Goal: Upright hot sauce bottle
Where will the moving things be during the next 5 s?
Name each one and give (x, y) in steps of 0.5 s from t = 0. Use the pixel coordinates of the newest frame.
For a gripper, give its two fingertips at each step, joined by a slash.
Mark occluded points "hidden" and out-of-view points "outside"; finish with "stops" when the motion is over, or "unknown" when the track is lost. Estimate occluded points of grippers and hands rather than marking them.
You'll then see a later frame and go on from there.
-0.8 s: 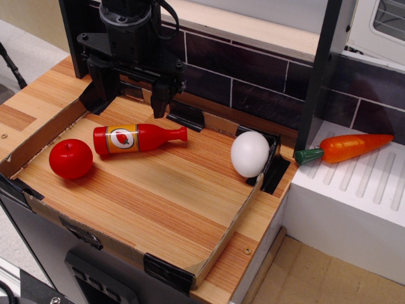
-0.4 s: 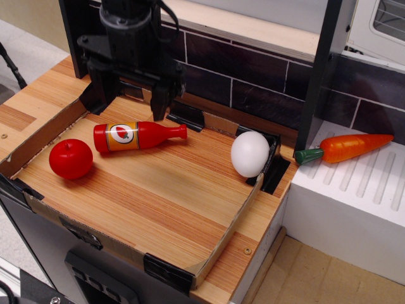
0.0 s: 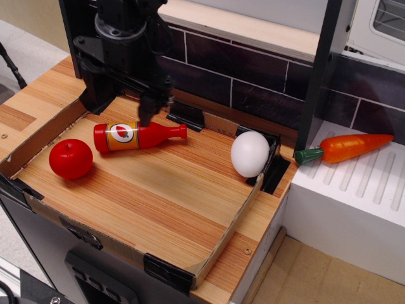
red hot sauce bottle: (137, 136) (137, 136) (137, 136) (137, 136) (137, 136) (137, 138) (153, 137) (145, 131) (134, 129) (141, 124) (155, 132)
black robot gripper: (103, 100)/(145, 125) (131, 102)/(153, 131) (159, 104)/(161, 137) (175, 113)/(170, 147) (181, 124)/(177, 158) (179, 134)/(176, 152) (194, 132)/(192, 147) (188, 119)/(189, 132) (173, 107)/(172, 121) (172, 92)/(168, 108) (183, 99)/(178, 114)

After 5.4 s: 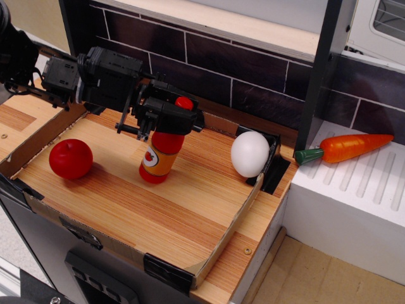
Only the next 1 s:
black robot gripper: (192, 110)/(188, 124) (184, 102)/(179, 117) (188, 101)/(185, 118)

